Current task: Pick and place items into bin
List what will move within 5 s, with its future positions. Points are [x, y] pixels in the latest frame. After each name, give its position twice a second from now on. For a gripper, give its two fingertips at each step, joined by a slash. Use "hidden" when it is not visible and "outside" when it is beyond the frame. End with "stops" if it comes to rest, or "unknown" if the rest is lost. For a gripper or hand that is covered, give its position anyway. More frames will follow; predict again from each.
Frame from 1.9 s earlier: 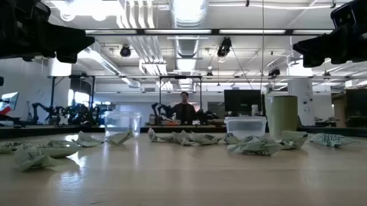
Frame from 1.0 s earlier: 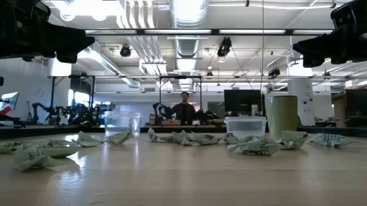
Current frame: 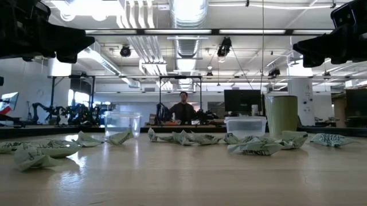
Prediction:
robot's left gripper: [93, 47]/[86, 43] [93, 47]/[86, 43] [93, 47]/[86, 43] [93, 47]/[86, 43] [93, 39]/[86, 34] [94, 40]/[86, 33] [93, 41]/[85, 32] [97, 40]/[85, 31] [105, 42]/[91, 33] [108, 55]/[95, 47] [107, 58]/[93, 50]
robot's right gripper: [296, 47]/[293, 48] [296, 43]/[293, 45] [296, 25]/[293, 27] [298, 9]/[295, 11] [291, 16]/[289, 18] [286, 28]/[283, 30] [281, 21]/[278, 23] [257, 30]/[255, 31] [287, 88]/[285, 89] [311, 106]/[309, 107] [323, 125]/[320, 125]

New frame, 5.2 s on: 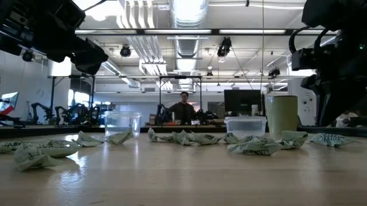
crumpled green paper: [328, 138] [328, 138] [329, 138] [302, 120] [276, 101] [265, 100] [254, 99] [246, 104] [243, 120] [241, 133] [241, 133]
robot's left gripper: [107, 57]/[92, 49] [106, 57]/[92, 48] [107, 57]/[92, 48] [106, 58]/[92, 49] [106, 58]/[92, 50] [109, 59]/[97, 51] [114, 57]/[103, 49] [114, 66]/[104, 59] [112, 76]/[102, 70] [94, 111]/[81, 108] [99, 135]/[86, 136]
robot's right gripper: [323, 125]/[320, 124] [329, 130]/[322, 128] [332, 139]/[325, 136] [326, 138]/[326, 138] [278, 100]/[278, 100] [255, 91]/[255, 91] [247, 97]/[247, 97] [249, 101]/[249, 101] [242, 97]/[245, 96] [234, 85]/[235, 85] [235, 84]/[235, 83]

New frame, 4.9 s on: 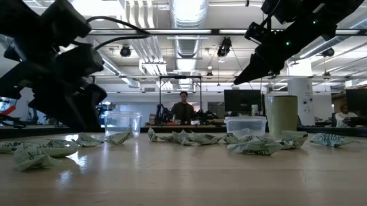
crumpled green paper: [87, 140] [87, 140] [86, 140] [82, 138] [79, 138] [75, 139] [93, 122] [116, 101] [122, 97] [122, 102] [122, 114]
robot's left gripper: [99, 131]/[86, 132] [96, 142]/[84, 145] [88, 137]/[87, 137] [82, 140]/[80, 140] [88, 139]/[79, 140] [80, 141]/[75, 141] [86, 133]/[86, 133] [114, 101]/[114, 101] [121, 97]/[121, 97] [120, 96]/[120, 99] [123, 85]/[123, 91]
robot's right gripper: [235, 84]/[235, 83] [235, 84]/[236, 83] [237, 86]/[237, 85] [237, 86]/[237, 85] [237, 86]/[237, 86] [237, 86]/[237, 86] [237, 86]/[238, 86] [238, 87]/[238, 87] [238, 87]/[238, 87] [238, 87]/[238, 87] [246, 88]/[244, 89]

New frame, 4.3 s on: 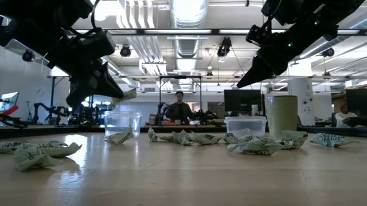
crumpled green paper: [123, 97] [122, 109] [122, 122] [121, 134] stops
crumpled green paper: [265, 141] [265, 141] [265, 141] [265, 141] [265, 141] [263, 134] [245, 101] [244, 114] [244, 127] [243, 133] [243, 133]
robot's left gripper: [121, 95]/[121, 95] [121, 89]/[121, 95] [122, 83]/[121, 88] [121, 83]/[120, 89] [121, 83]/[120, 89] [121, 83]/[120, 89] [121, 83]/[120, 89] [121, 83]/[120, 89] [121, 83]/[120, 89] [110, 100]/[101, 103] [120, 120]/[111, 124]
robot's right gripper: [238, 87]/[238, 87] [239, 86]/[238, 86] [256, 110]/[253, 111] [258, 126]/[256, 126] [263, 141]/[261, 141] [259, 133]/[259, 133] [243, 99]/[243, 99] [245, 98]/[245, 98] [244, 104]/[246, 102] [242, 98]/[242, 95] [242, 95]/[242, 93]

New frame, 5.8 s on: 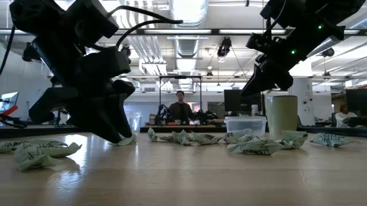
crumpled green paper: [123, 139] [120, 140] [125, 117] [123, 111] [121, 106] [118, 104] [120, 130] stops
crumpled green paper: [249, 141] [249, 141] [249, 141] [249, 141] [249, 141] [249, 141] [249, 141] [249, 141] [249, 141] [249, 141] [246, 118]
robot's left gripper: [126, 141]/[118, 146] [118, 146]/[118, 146] [127, 117]/[127, 117] [134, 91]/[134, 91] [126, 100]/[126, 100] [122, 102]/[121, 105] [125, 97]/[124, 104] [125, 93]/[124, 100] [123, 89]/[122, 95] stops
robot's right gripper: [242, 96]/[242, 94] [242, 96]/[242, 94] [243, 97]/[243, 95] [243, 97]/[243, 95] [243, 97]/[243, 95] [243, 97]/[243, 95] [247, 99]/[245, 100] [248, 120]/[245, 121] [251, 138]/[246, 138] [254, 146]/[250, 145] [247, 128]/[247, 128]

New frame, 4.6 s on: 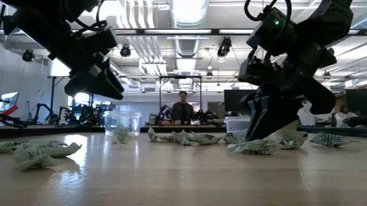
crumpled green paper: [249, 141] [245, 112] [243, 96] [244, 109] [245, 130] stops
crumpled green paper: [115, 139] [115, 139] [115, 139] [115, 139] [115, 139] [115, 139] [115, 139] [114, 139] [114, 137] [125, 122] [136, 107]
robot's left gripper: [122, 90]/[121, 96] [122, 90]/[121, 96] [122, 90]/[121, 96] [122, 90]/[121, 96] [122, 95]/[120, 100] [126, 104]/[121, 107] [124, 128]/[117, 133] [120, 141]/[112, 145] [116, 143]/[108, 145] [111, 142]/[110, 142] [141, 110]/[141, 110]
robot's right gripper: [253, 145]/[251, 145] [246, 120]/[246, 120] [240, 85]/[240, 85] [245, 107]/[245, 106] [242, 98]/[244, 95] [241, 91]/[241, 89] stops

